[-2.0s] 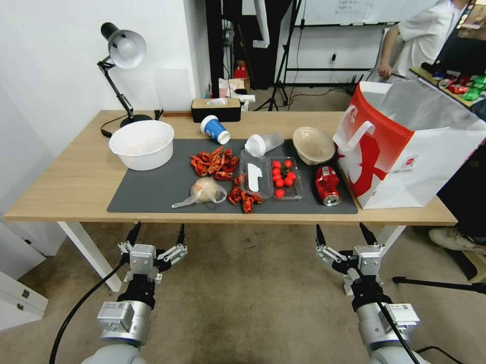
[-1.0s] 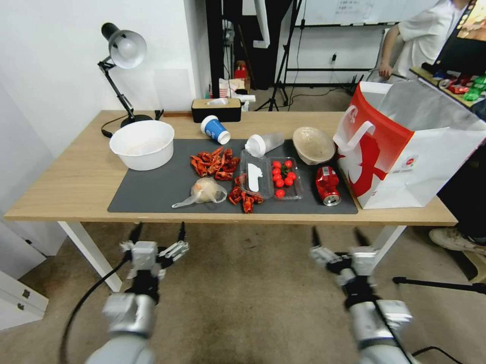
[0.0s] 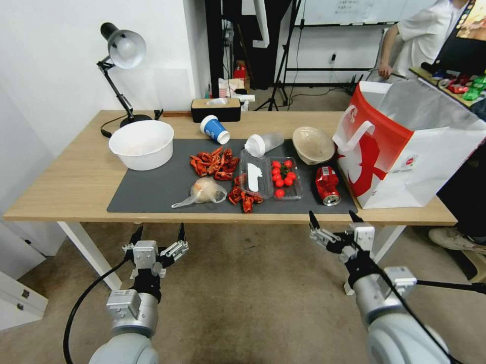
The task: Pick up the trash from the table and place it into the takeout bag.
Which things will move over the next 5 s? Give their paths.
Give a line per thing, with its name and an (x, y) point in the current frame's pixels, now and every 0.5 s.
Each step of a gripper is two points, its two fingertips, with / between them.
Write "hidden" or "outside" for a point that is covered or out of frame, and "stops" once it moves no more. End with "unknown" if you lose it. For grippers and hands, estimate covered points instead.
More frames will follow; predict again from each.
crushed red soda can: (327, 186) (327, 186) (327, 186) (327, 186) (327, 186) (327, 186) (326, 185) (322, 172) (344, 102) (416, 75) hidden
robot's left gripper: (143, 226)/(182, 224) (148, 229)/(187, 228) (149, 232)/(188, 232) (143, 232)/(182, 231) (145, 232)/(185, 232) (148, 232)/(187, 233) (149, 232)/(188, 233) (149, 231)/(188, 232) (146, 231)/(186, 232) (140, 228)/(181, 229) (138, 228)/(179, 229)
robot's right gripper: (351, 212)/(312, 212) (347, 175)/(311, 178) (338, 165)/(305, 165) (338, 170)/(306, 168) (342, 181)/(311, 178) (339, 184)/(308, 181) (336, 185)/(313, 182) (331, 173)/(310, 172) (349, 104)/(325, 105) (430, 84)/(402, 80) (429, 90)/(386, 86)

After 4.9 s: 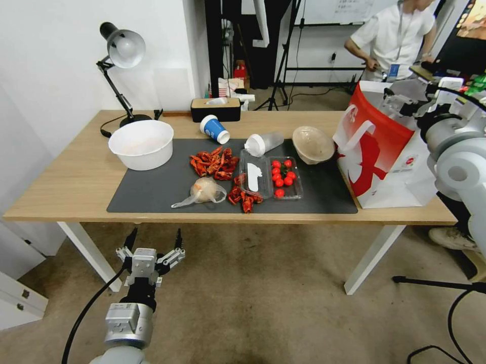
robot's left gripper: (138, 229)/(179, 230) (137, 228)/(179, 229) (139, 233)/(180, 233) (142, 235)/(183, 235) (140, 236)/(181, 236) (140, 236)/(180, 236) (143, 237)/(183, 237) (142, 236)/(182, 236) (139, 237)/(180, 237) stops
robot's right gripper: (430, 90)/(390, 86) (415, 91)/(373, 88) (363, 145)/(325, 150) (358, 208)/(324, 208) (355, 220)/(321, 220) (353, 224)/(320, 223) (347, 222)/(314, 221) (326, 197)/(293, 199) (315, 170)/(286, 164) (322, 161)/(298, 145) (334, 156)/(311, 137)

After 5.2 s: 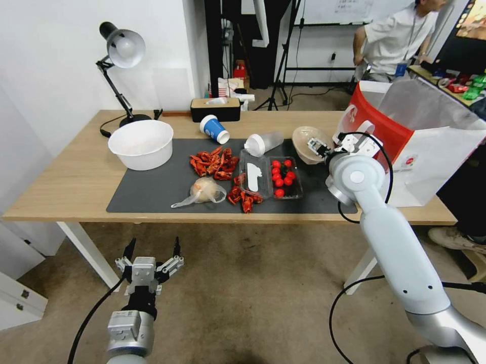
beige paper bowl: (313, 145) (313, 145) (313, 145) (313, 145) (313, 145) (313, 145) (313, 145) (314, 146) (306, 138) (293, 132) (333, 86)
robot's right gripper: (337, 160)/(313, 141) (336, 166)/(313, 147) (332, 164)/(311, 143) (331, 165)/(310, 144) (331, 168)/(310, 148) (327, 168)/(307, 148) (323, 165)/(309, 150) (322, 161)/(318, 157) (320, 151)/(320, 151) (309, 144)/(309, 144) (325, 100)/(325, 100)

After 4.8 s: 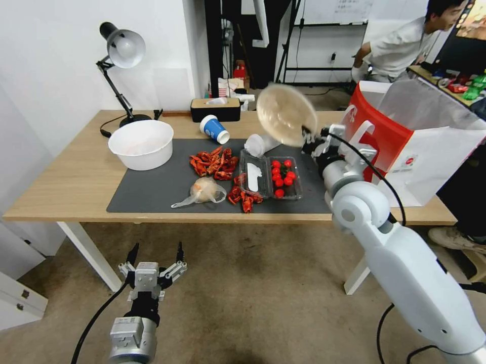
beige paper bowl: (287, 115) (401, 41) (399, 96) hidden hidden hidden hidden hidden hidden hidden hidden
robot's right gripper: (306, 125)/(306, 125) (418, 57)/(418, 57) (439, 80)/(426, 77) (441, 85)/(401, 78) (364, 104)/(326, 107) (353, 185)/(318, 190) (352, 219)/(318, 221) (352, 220)/(318, 221) (351, 218)/(317, 219) (339, 194)/(305, 198) (314, 150)/(281, 157)

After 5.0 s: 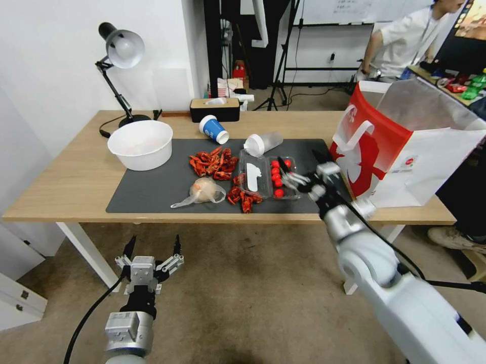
clear plastic cup with white lid: (264, 143) (264, 143) (264, 143) (264, 143) (264, 143) (264, 143) (264, 143) (265, 143) (266, 143) (268, 132) (281, 88)
robot's right gripper: (314, 150)/(281, 157) (284, 130)/(253, 132) (291, 121)/(261, 120) (278, 124)/(250, 127) (276, 130)/(249, 134) (274, 131)/(247, 136) (275, 134)/(249, 140) (274, 138)/(250, 143) (267, 141)/(254, 143) (265, 132)/(260, 133) (275, 94)/(269, 95)

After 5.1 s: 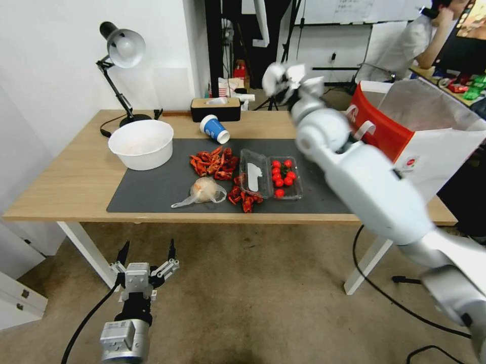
robot's left gripper: (130, 242)/(172, 240) (134, 242)/(176, 240) (138, 243)/(180, 242) (139, 243)/(181, 242) (136, 243)/(178, 242) (133, 242)/(176, 241) (135, 242)/(177, 241) (137, 242)/(179, 242) (136, 242)/(178, 241) (136, 241)/(177, 240) (124, 219)/(165, 217)
robot's right gripper: (284, 76)/(278, 78) (391, 47)/(381, 48) (417, 79)/(396, 80) (431, 84)/(385, 85) (405, 94)/(359, 93) (351, 162)/(312, 164) (352, 218)/(315, 219) (351, 223)/(315, 223) (348, 221)/(312, 221) stops

